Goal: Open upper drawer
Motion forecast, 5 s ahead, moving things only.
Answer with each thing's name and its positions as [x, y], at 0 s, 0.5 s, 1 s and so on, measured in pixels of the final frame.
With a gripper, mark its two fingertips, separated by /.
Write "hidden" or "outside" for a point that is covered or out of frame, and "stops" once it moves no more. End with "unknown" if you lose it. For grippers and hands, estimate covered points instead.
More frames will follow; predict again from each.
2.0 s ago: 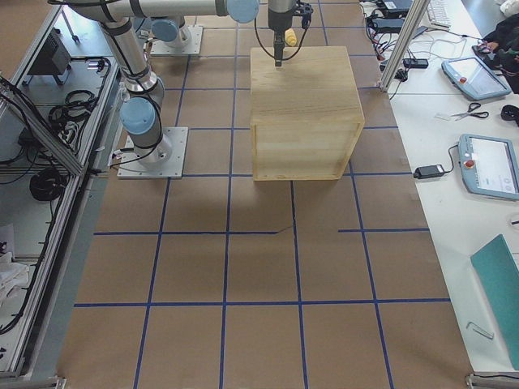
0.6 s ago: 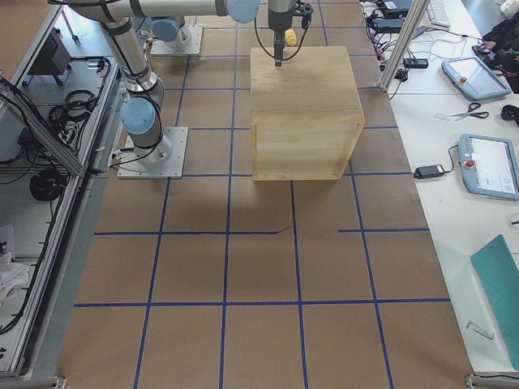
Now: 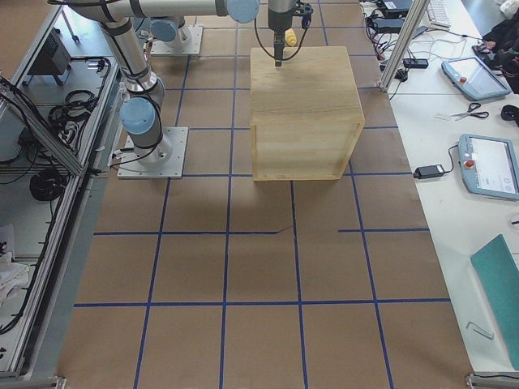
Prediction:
right gripper: outside outside outside [293, 39]/[293, 33] [294, 48]/[294, 41] [295, 52]/[295, 45] [295, 54]/[295, 48] stops

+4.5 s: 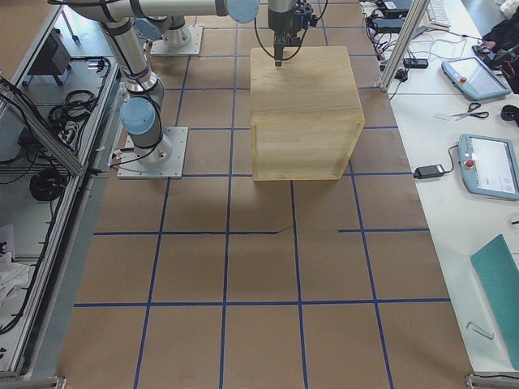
wooden upper drawer: hidden hidden hidden [301, 78] [300, 71] [299, 66] [298, 63] stops
right gripper: [295, 58]/[295, 52] [296, 55]/[296, 49] [297, 52]/[297, 46] [298, 49]/[298, 43] [297, 43]/[297, 38] [296, 39]/[296, 33] [295, 35]/[295, 29] [294, 31]/[294, 25] outside outside outside

